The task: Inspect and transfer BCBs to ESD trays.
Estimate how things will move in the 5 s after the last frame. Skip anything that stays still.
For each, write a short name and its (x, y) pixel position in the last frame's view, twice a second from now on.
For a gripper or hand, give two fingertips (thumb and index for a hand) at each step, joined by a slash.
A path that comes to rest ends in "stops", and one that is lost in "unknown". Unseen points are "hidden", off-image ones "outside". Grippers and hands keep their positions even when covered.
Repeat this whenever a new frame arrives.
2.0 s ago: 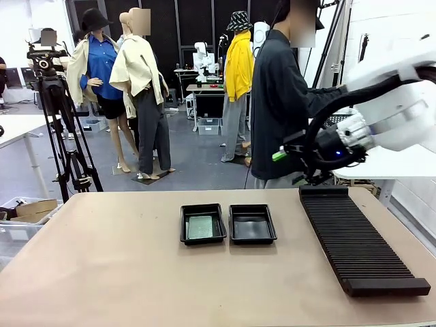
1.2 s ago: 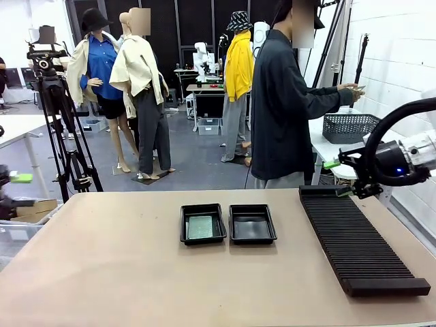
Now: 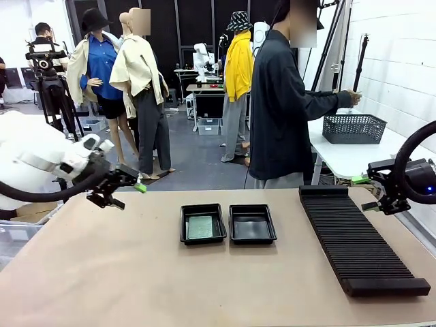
black plastic tray: (202, 224) (202, 224) (202, 224) (202, 224) (202, 224) (202, 224) (201, 225) (201, 225) (201, 225) (184, 227) (156, 231)
green circuit board: (200, 227) (200, 227) (200, 227) (200, 227) (200, 227) (200, 227) (201, 228) (201, 229) (201, 229) (185, 230) (160, 235)
green circuit board: (354, 94) (354, 95) (354, 95) (356, 94) (353, 94) (352, 97) (346, 96) (341, 108) hidden hidden hidden
hand on the left: (356, 93)/(361, 96) (356, 95)/(363, 98) (358, 93)/(365, 96) (358, 93)/(364, 95) (358, 88)/(362, 92) (355, 89)/(357, 88) (350, 96)/(355, 97) (346, 106)/(350, 108) (339, 116)/(343, 120) (300, 154)/(298, 162) (270, 167)/(267, 174)
hand on the right: (349, 93)/(354, 91) (345, 91)/(349, 91) (342, 91)/(347, 92) (342, 92)/(347, 92) outside outside (339, 90)/(341, 93) (339, 102)/(343, 105) (333, 107)/(335, 111) outside outside
robot's left gripper: (142, 190)/(123, 205) (168, 196)/(146, 210) (184, 207)/(160, 217) (191, 217)/(166, 225) (195, 222)/(171, 229) (193, 223)/(177, 227) (187, 225)/(183, 226) (185, 226)/(185, 226) (185, 226)/(185, 226) (169, 223)/(168, 223) (140, 232)/(139, 232)

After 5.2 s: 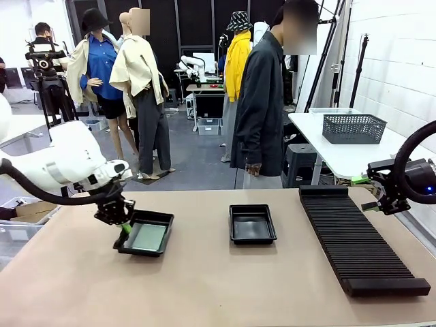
black plastic tray: (144, 233) (119, 230) (102, 232) (84, 233) (67, 234) (67, 238) stops
green circuit board: (149, 237) (125, 234) (108, 236) (92, 238) (76, 239) (76, 242) stops
green circuit board: hidden hidden hidden hidden hidden (358, 117) (361, 84) (360, 86) (359, 88) stops
hand on the left: (259, 168)/(256, 175) (270, 170)/(267, 177) (296, 155)/(296, 161) (322, 140)/(324, 145) (348, 125)/(353, 129) (360, 114)/(363, 118) (362, 82)/(368, 83) (362, 85)/(368, 87) (361, 88)/(367, 90) stops
robot's left gripper: (127, 231)/(126, 231) (101, 229)/(100, 229) (76, 228)/(76, 228) (57, 230)/(56, 230) (51, 234)/(50, 234) (53, 234)/(48, 235) (58, 220)/(39, 225) (58, 202)/(29, 208) stops

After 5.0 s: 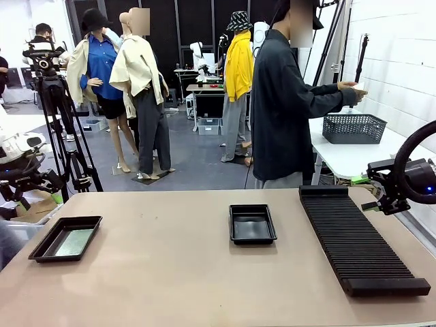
green circuit board: (357, 89) (357, 88) (356, 87) (356, 85) (357, 89) (346, 91) (320, 109) (287, 141) (311, 179) (343, 208) (343, 212)
hand on the left: (361, 91)/(367, 93) (359, 91)/(365, 92) (357, 91)/(362, 92) (354, 91)/(360, 91) (351, 88)/(355, 91) (344, 88)/(349, 90) (318, 106)/(323, 108) (281, 134)/(285, 139) (305, 169)/(310, 178) (337, 200)/(342, 207) (341, 202)/(346, 207)
hand on the right: (351, 85)/(358, 83) (353, 84)/(360, 82) (354, 83)/(362, 81) (356, 82)/(364, 80) (350, 85)/(356, 83) (340, 88)/(346, 87) (326, 102)/(329, 103) (310, 125)/(309, 129) (308, 132)/(305, 136) stops
robot's left gripper: (58, 203)/(30, 209) (61, 196)/(34, 206) (52, 174)/(35, 193) (41, 161)/(42, 185) (40, 162)/(46, 185) stops
robot's right gripper: (362, 208)/(352, 182) (362, 208)/(352, 182) (362, 208)/(352, 182) (362, 208)/(352, 182) (362, 208)/(352, 182) (362, 208)/(352, 182) (362, 208)/(352, 182) (362, 208)/(352, 182) (362, 203)/(353, 177) (391, 236)/(380, 208) (392, 236)/(380, 209)

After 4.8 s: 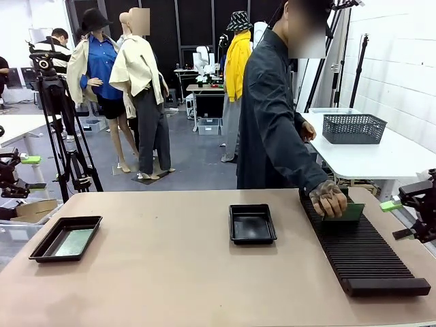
hand on the left: (340, 204)/(345, 209) (343, 200)/(348, 204) (322, 139)/(328, 147) (249, 169)/(245, 175) (253, 171)/(250, 177) (258, 168)/(255, 174) (273, 169)/(270, 175) (292, 170)/(289, 176) stops
hand on the right: (309, 135)/(306, 140) (309, 134)/(307, 139) outside (297, 129)/(294, 134) (298, 131)/(295, 136) (296, 130)/(293, 134) (294, 136)/(292, 141) outside outside outside outside
robot's right gripper: (394, 237)/(382, 210) (392, 235)/(379, 208) (392, 235)/(379, 208) (387, 221)/(371, 199) (377, 200)/(357, 190) (371, 185)/(360, 192) (358, 185)/(362, 197) (349, 188)/(358, 201) (345, 196)/(352, 210) (341, 197)/(348, 212) (338, 198)/(346, 212)

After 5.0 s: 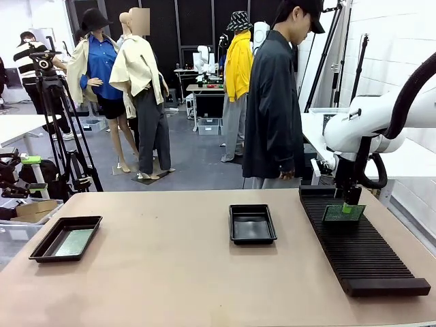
green circuit board: (343, 213) (343, 211) (342, 211) (342, 211) (343, 209) (346, 201) (348, 200) (332, 207) (306, 207) (281, 191) (272, 186)
robot's right gripper: (338, 198)/(346, 212) (342, 207)/(345, 213) (342, 212)/(343, 212) (342, 212)/(343, 212) (343, 211)/(343, 211) (347, 197)/(347, 197) (348, 199)/(348, 199) (331, 208)/(331, 208) (304, 204)/(303, 204) (280, 188)/(279, 188) (270, 185)/(270, 184)

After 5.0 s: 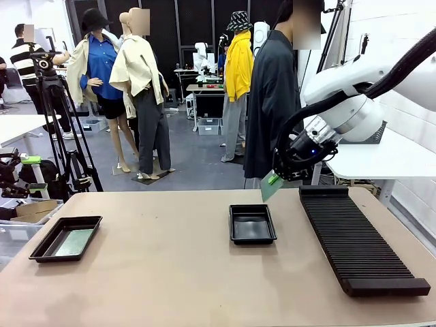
green circuit board: (272, 186) (267, 196) (262, 201) (259, 203) (254, 209) (249, 216) (248, 218) (248, 219) (249, 219) (251, 222) (253, 228)
robot's right gripper: (270, 185)/(270, 184) (267, 194)/(267, 194) (261, 198)/(261, 198) (259, 201)/(258, 201) (253, 209)/(253, 208) (248, 214)/(248, 213) (247, 215)/(247, 214) (247, 215)/(247, 214) (251, 215)/(244, 210) (257, 213)/(240, 200) (265, 213)/(242, 199)

